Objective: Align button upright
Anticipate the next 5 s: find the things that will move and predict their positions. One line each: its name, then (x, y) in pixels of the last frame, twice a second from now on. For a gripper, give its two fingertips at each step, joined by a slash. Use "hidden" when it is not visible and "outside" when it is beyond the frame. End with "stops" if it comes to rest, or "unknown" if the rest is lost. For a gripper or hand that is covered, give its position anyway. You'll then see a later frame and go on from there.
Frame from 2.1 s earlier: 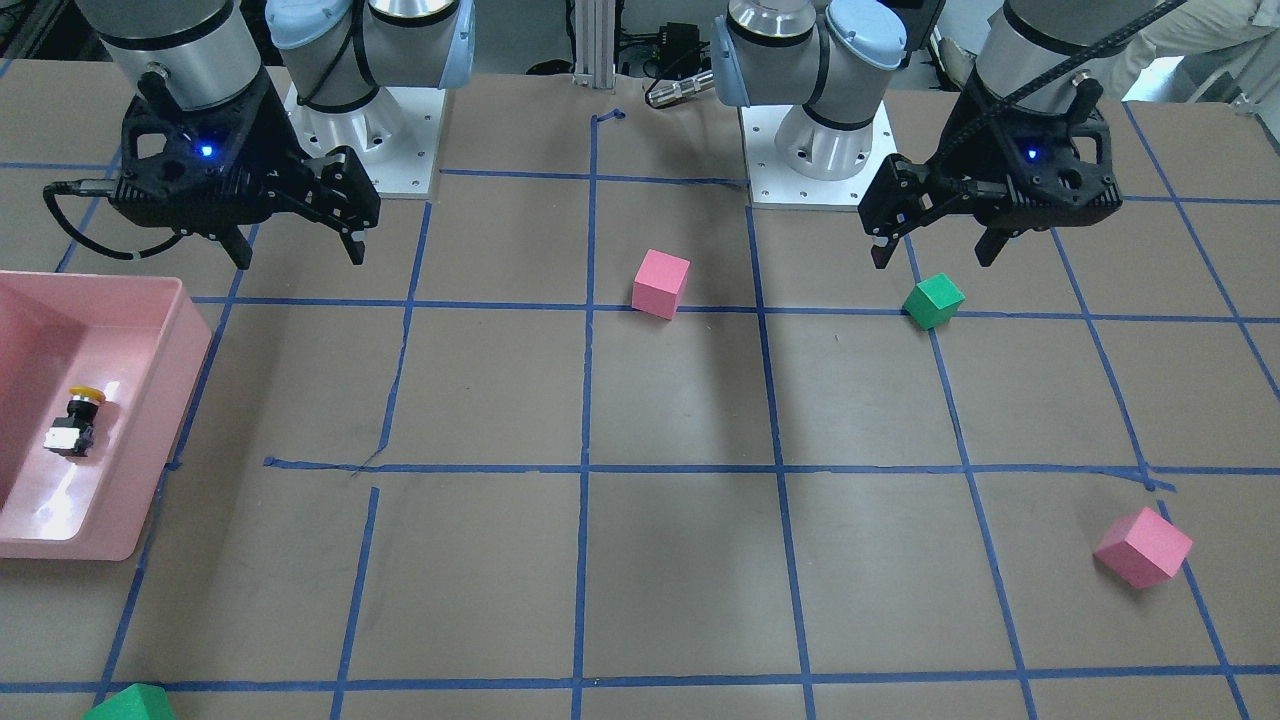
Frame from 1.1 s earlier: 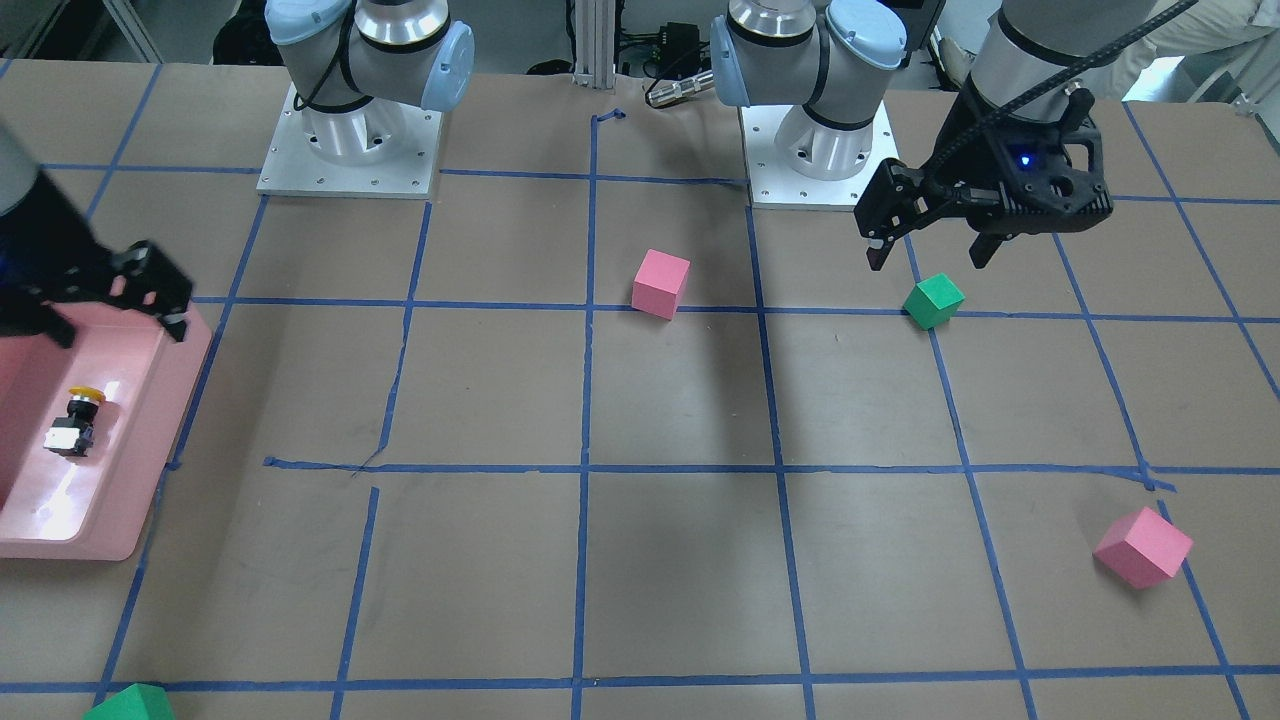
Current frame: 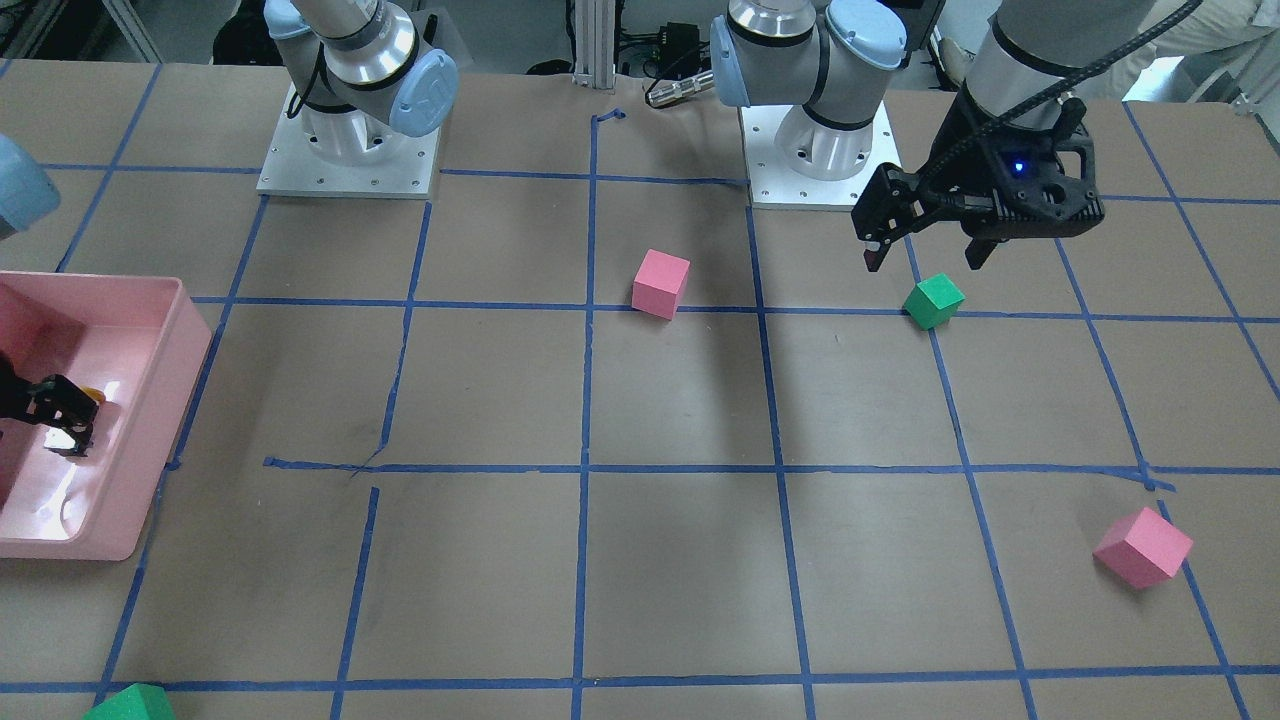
yellow-capped push button: (76, 422) (76, 422) (76, 422) (76, 422) (76, 422) (60, 415) (43, 406) (24, 398) (120, 406) hidden hidden
robot's right gripper: (84, 439)/(1, 442) (87, 444)/(5, 447) (95, 442)/(15, 445) (104, 440)/(25, 443) (111, 439)/(34, 443) (108, 438)/(47, 441) (65, 431)/(29, 432) (8, 419)/outside (148, 431)/(105, 433) (443, 444)/(404, 448) (593, 461)/(559, 468)

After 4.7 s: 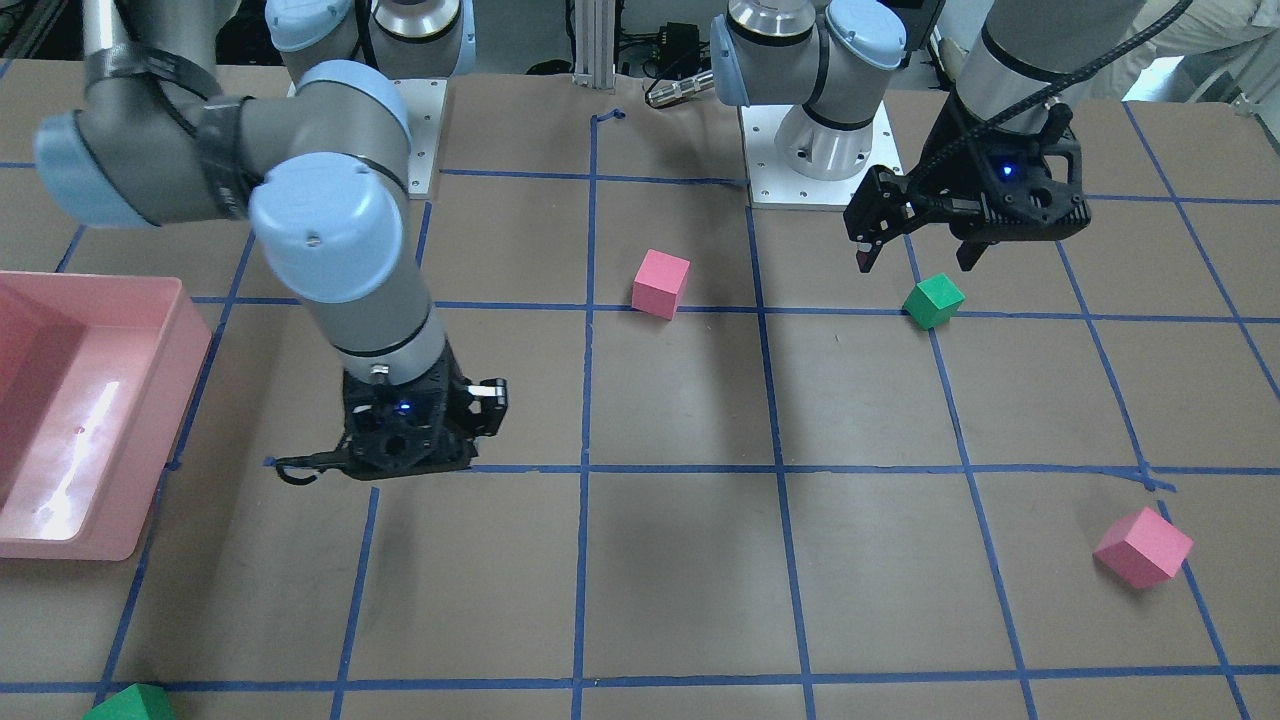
robot's left gripper: (959, 263)/(867, 267) (960, 264)/(867, 267) (960, 264)/(867, 267) (960, 264)/(868, 267) (966, 271)/(872, 274) (976, 285)/(882, 289) (957, 343)/(866, 347) (851, 404)/(767, 407) (750, 425)/(673, 430) (694, 428)/(621, 434) (663, 443)/(593, 447)
robot's right gripper: (512, 449)/(475, 455) (614, 468)/(581, 475) (624, 473)/(592, 479) (617, 466)/(587, 472) (631, 457)/(576, 469) (592, 430)/(512, 447) (414, 302)/(313, 313) (356, 242)/(248, 254) (360, 240)/(253, 253) (363, 244)/(257, 257) (358, 250)/(250, 258)

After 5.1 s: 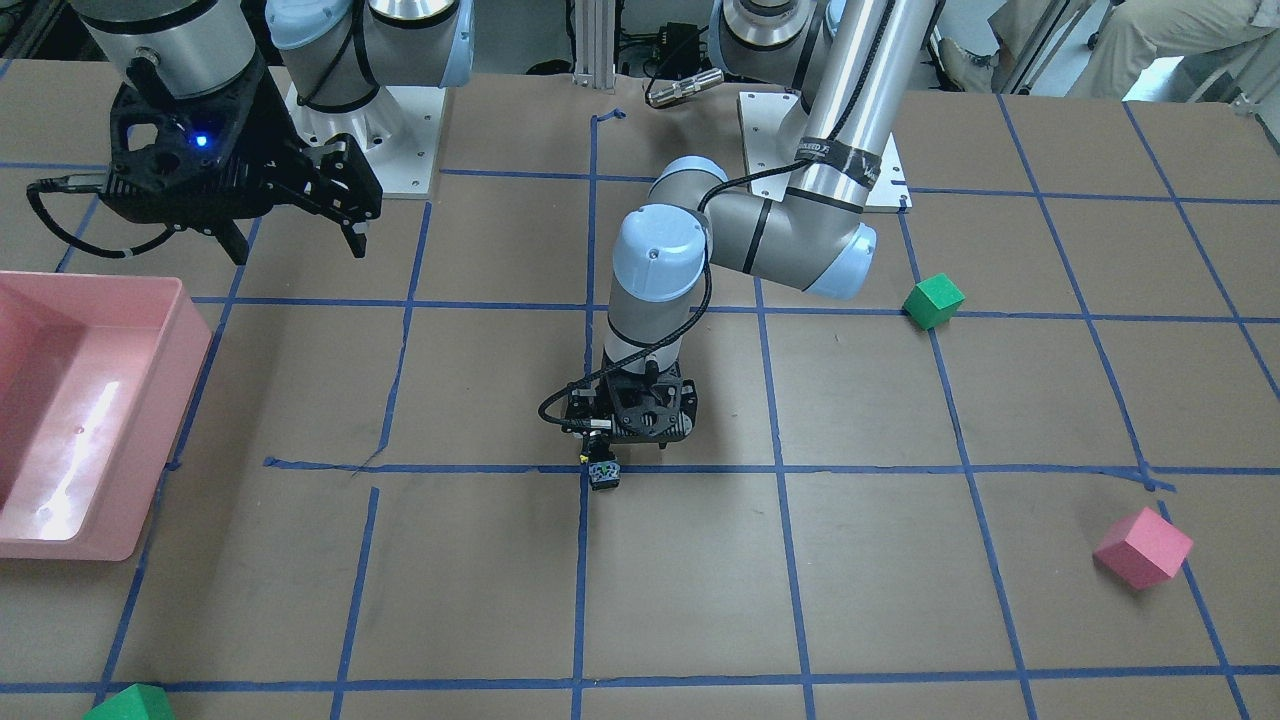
yellow-capped push button: (600, 454) (600, 454) (602, 454) (607, 456) (597, 441) (565, 409) (562, 403) (571, 414) (573, 420) stops
robot's left gripper: (659, 444)/(589, 448) (639, 445)/(573, 449) (618, 447)/(583, 450) (614, 446)/(589, 451) (596, 427)/(578, 442) (552, 390)/(540, 410) (556, 388)/(547, 409) (561, 397)/(554, 419) (565, 401)/(558, 424) (591, 393)/(573, 455) (665, 435)/(647, 498)

